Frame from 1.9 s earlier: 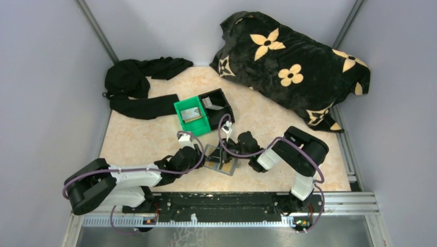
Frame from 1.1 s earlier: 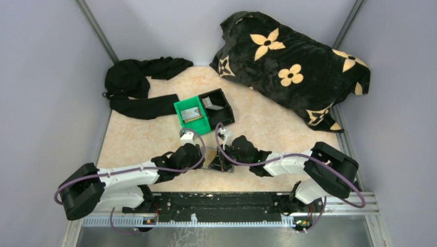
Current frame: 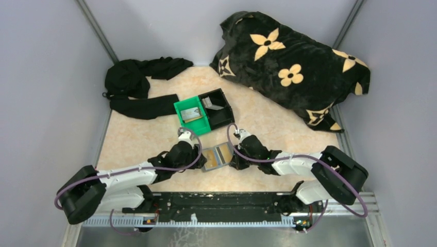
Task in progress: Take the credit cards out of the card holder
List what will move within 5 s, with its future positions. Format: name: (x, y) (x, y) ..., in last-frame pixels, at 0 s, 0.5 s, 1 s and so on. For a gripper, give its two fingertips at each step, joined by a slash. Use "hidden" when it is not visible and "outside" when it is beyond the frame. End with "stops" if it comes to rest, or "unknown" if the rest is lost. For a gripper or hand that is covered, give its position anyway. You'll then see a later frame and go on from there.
grey card holder: (217, 156) (216, 157) (217, 158) (216, 157) (214, 157) (212, 157) (215, 156) (220, 153) (220, 151) stops
gold credit card: (210, 158) (209, 158) (210, 159) (209, 159) (209, 158) (210, 157) (212, 156) (218, 153) stops
gold card with black stripe: (224, 154) (223, 154) (224, 155) (223, 154) (222, 153) (221, 153) (223, 152) (229, 150) (228, 147) (228, 145) (228, 144)
robot's left gripper: (198, 159)/(206, 159) (199, 162)/(199, 162) (198, 162)/(198, 162) (205, 158)/(205, 158) (203, 165)/(203, 165) (204, 164)/(204, 164) (204, 163)/(204, 163) (202, 164)/(202, 164) (199, 161)/(199, 161) stops
robot's right gripper: (230, 164)/(230, 164) (219, 158)/(219, 158) (217, 157)/(217, 157) (214, 156)/(214, 156) (213, 156)/(215, 155) (210, 156)/(214, 154) (213, 156)/(213, 156) (221, 150)/(221, 150) (221, 145)/(221, 145) stops

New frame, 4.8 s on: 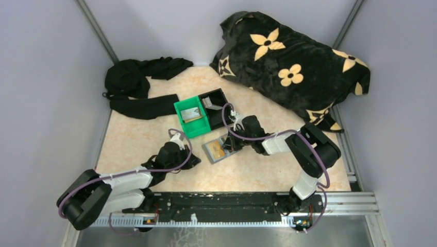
grey card holder: (221, 148) (221, 148) (221, 148) (221, 148) (222, 147) (230, 142) (237, 142) (231, 149) (229, 151) (234, 148) (239, 146)
gold credit card: (216, 150) (216, 150) (216, 150) (216, 150) (219, 149) (228, 143) (233, 143) (227, 149) (225, 151) (230, 148) (233, 147)
gold card with black stripe: (228, 144) (228, 144) (228, 144) (227, 142) (229, 142) (237, 137) (244, 139) (239, 146) (236, 148) (241, 146) (246, 145)
robot's left gripper: (200, 160)/(200, 160) (209, 155)/(209, 155) (213, 158)/(213, 158) (216, 158)/(216, 158) (213, 157)/(213, 157) (211, 157)/(211, 157) (210, 157)/(210, 157) (213, 151)/(213, 151) stops
robot's right gripper: (221, 147)/(221, 147) (220, 146)/(222, 146) (221, 148)/(223, 148) (222, 148)/(223, 148) (225, 147)/(225, 147) (231, 140)/(231, 140) (239, 139)/(239, 139) (230, 149)/(230, 149) (228, 150)/(228, 150) (235, 148)/(235, 148) (239, 146)/(240, 146)

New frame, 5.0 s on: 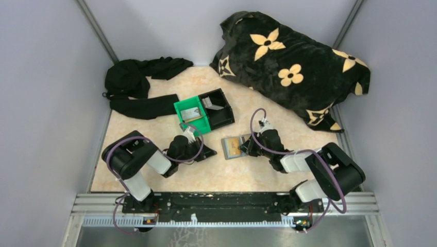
robot's left gripper: (216, 152)/(216, 152) (216, 152)/(216, 152) (217, 152)/(217, 152) (218, 152)/(218, 152) (228, 144)/(228, 144) (226, 150)/(226, 150) stops
robot's right gripper: (239, 147)/(240, 147) (238, 147)/(238, 147) (242, 145)/(242, 145) (242, 147)/(244, 147) (241, 147)/(241, 147) (239, 147)/(242, 148) (236, 145)/(238, 145) (237, 145)/(238, 145) (238, 146)/(238, 146) (243, 144)/(243, 144) (250, 135)/(250, 135)

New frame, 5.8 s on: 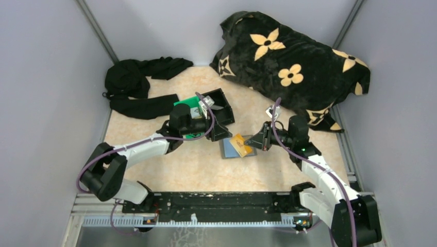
gold credit card: (240, 145) (241, 146) (241, 143) (230, 118) (216, 91) (214, 99) (215, 101) stops
robot's left gripper: (228, 130)/(232, 135) (233, 140)/(235, 145) (236, 142)/(236, 142) (228, 101)/(228, 101) (214, 90)/(214, 90) (210, 96)/(210, 96) (210, 98)/(213, 96) (206, 95)/(210, 92) (221, 103)/(223, 103) (241, 135)/(241, 135) (243, 145)/(243, 145)
robot's right gripper: (245, 141)/(245, 141) (244, 143)/(244, 143) (244, 142)/(245, 141) (252, 130)/(256, 129) (251, 132)/(255, 131) (250, 132)/(254, 132) (250, 132)/(254, 132) (250, 132)/(254, 132) (251, 135)/(252, 135) (253, 142)/(253, 142) (254, 145)/(254, 145)

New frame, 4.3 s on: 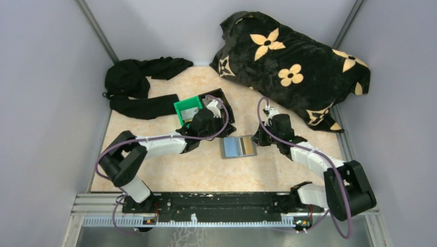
gold card with black stripe: (247, 145) (246, 145) (246, 145) (245, 145) (246, 144) (246, 142) (246, 141) (243, 141) (237, 138) (234, 138) (232, 137)
robot's left gripper: (235, 128)/(235, 128) (245, 140)/(245, 140) (239, 150)/(240, 149) (239, 149)/(241, 148) (241, 148)/(242, 147) (242, 144)/(244, 144) (244, 142)/(244, 142) (241, 142)/(241, 142) (234, 139)/(234, 139) (230, 129)/(230, 129) (227, 136)/(227, 136)
robot's right gripper: (252, 139)/(252, 139) (254, 145)/(254, 145) (253, 146)/(253, 146) (252, 146)/(252, 146) (252, 145)/(252, 145) (251, 144)/(251, 144) (250, 145)/(250, 145) (249, 145)/(249, 145) (249, 145)/(249, 145) (250, 144)/(250, 144) (246, 120)/(251, 119)

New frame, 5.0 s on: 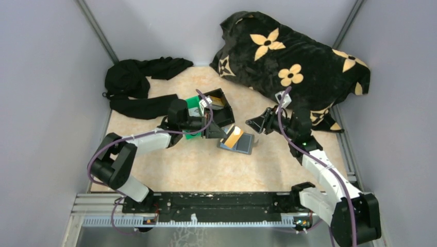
gold card with black stripe: (232, 137) (234, 139) (235, 139) (236, 129) (238, 115) (221, 96) (216, 96) (213, 98) (212, 99) hidden hidden
robot's left gripper: (227, 136)/(227, 136) (229, 138)/(229, 138) (230, 138)/(230, 138) (232, 138)/(232, 138) (216, 123)/(222, 125) (188, 115)/(203, 115) (178, 113)/(194, 112) (177, 114)/(193, 113) (178, 115)/(194, 114) stops
robot's right gripper: (247, 121)/(251, 119) (241, 128)/(243, 126) (240, 134)/(242, 133) (241, 136)/(241, 136) (244, 116)/(244, 116) (223, 93)/(223, 93) (220, 88)/(220, 88) (216, 94)/(216, 94) (215, 98)/(215, 98) (214, 101)/(217, 99) (212, 102)/(217, 99)

